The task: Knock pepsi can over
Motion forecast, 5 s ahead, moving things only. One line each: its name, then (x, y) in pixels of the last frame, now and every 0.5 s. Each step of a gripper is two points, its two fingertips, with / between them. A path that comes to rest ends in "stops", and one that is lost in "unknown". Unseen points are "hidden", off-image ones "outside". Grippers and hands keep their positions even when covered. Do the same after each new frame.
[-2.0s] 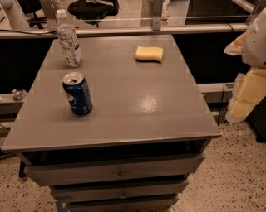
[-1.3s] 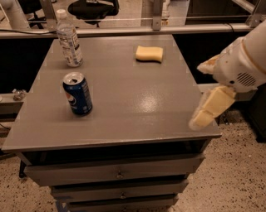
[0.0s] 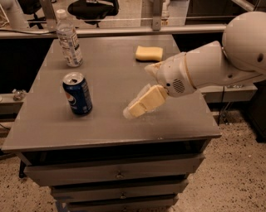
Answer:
blue Pepsi can: (78, 94) (78, 94) (78, 94) (78, 94) (78, 94) (78, 94) (78, 91) (87, 87) (101, 75) (117, 62) (126, 70)
white robot gripper with yellow fingers: (126, 115)/(146, 68) (116, 121)/(132, 69) (103, 124)/(117, 69) (89, 126)/(102, 71) (77, 124)/(94, 74) (67, 119)/(85, 78) (66, 108)/(76, 87) (76, 102)/(85, 83) (92, 92)/(100, 72) (110, 83)/(117, 61) (125, 90)/(129, 68)

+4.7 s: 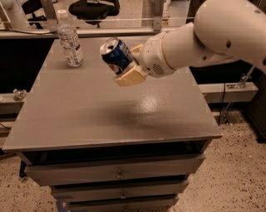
blue Pepsi can: (121, 59) (128, 75) (139, 91) (151, 95) (157, 97) stops
white robot gripper with yellow fingers: (116, 81)/(122, 59) (129, 94)/(132, 73) (145, 108)/(147, 87) (159, 110)/(157, 90) (167, 110)/(164, 91) (168, 113)/(163, 87) (170, 122)/(161, 76) (172, 124)/(161, 72) (174, 122)/(161, 68) (175, 120)/(162, 64) (183, 121)/(169, 62)

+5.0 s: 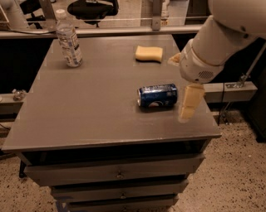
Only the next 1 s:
white robot gripper with yellow fingers: (183, 121)/(169, 62) (198, 121)/(190, 59) (213, 121)/(214, 55)

